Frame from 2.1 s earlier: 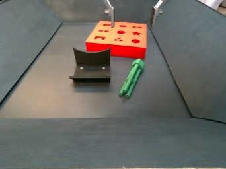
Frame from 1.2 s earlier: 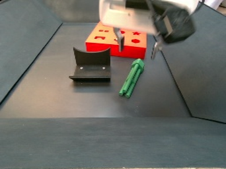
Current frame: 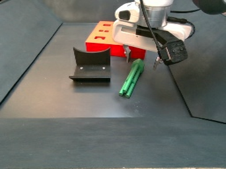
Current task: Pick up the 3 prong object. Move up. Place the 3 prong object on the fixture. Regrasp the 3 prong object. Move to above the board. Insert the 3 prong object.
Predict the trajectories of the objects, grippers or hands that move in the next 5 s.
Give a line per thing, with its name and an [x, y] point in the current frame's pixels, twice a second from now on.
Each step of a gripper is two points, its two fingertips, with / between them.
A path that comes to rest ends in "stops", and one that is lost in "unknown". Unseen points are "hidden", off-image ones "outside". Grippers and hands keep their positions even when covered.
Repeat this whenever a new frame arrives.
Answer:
green three-prong object: [132, 77] [132, 77] [132, 77] [135, 78] [136, 77] [136, 76] [137, 70] [139, 58] [142, 43] [137, 34] [127, 31]
gripper: [130, 62]/[153, 68] [128, 67]/[151, 72] [127, 68]/[150, 74] [133, 71]/[143, 73] [132, 71]/[142, 73] [133, 69]/[144, 72] [133, 63]/[145, 66] [134, 52]/[146, 54] [137, 36]/[150, 38] [137, 20]/[151, 22] [123, 21]/[136, 22]

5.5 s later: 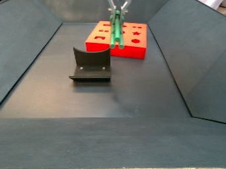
green three-prong object: [117, 28] [106, 25] [96, 22] [93, 22] [94, 22] [95, 37] [94, 53] stops
gripper: [110, 22]/[123, 23] [100, 16]/[113, 18] [87, 12]/[100, 13] [86, 11]/[98, 11] [86, 9]/[99, 9] [88, 27]/[99, 26] [88, 40]/[99, 40] [88, 40]/[99, 40] [79, 31]/[104, 31] [75, 10]/[104, 9] outside

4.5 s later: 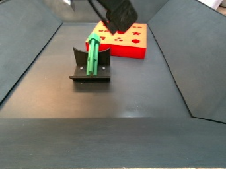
gripper: [75, 10]/[104, 9] outside outside outside outside outside outside outside [76, 7]/[105, 5] [79, 28]/[105, 26] [80, 43]/[105, 42]

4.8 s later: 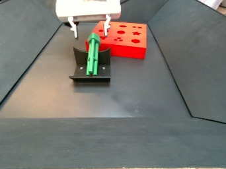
green three-prong object: [93, 54] [92, 54] [88, 39] [83, 15] [80, 0] hidden hidden hidden hidden hidden [115, 0]
gripper: [80, 38]/[105, 37] [87, 47]/[98, 46] [83, 32]/[94, 31] [78, 10]/[91, 10] outside outside outside outside outside outside outside

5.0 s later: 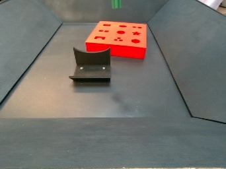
green three-prong object: [115, 0] [113, 0] [111, 0] [109, 1] [108, 3] [109, 5] [112, 9] [117, 16] [117, 18] [119, 22] [120, 26]
gripper: outside outside outside outside outside outside outside [112, 6]/[119, 3] [112, 8]/[119, 5] [114, 11]/[120, 8] [116, 21]/[122, 18]

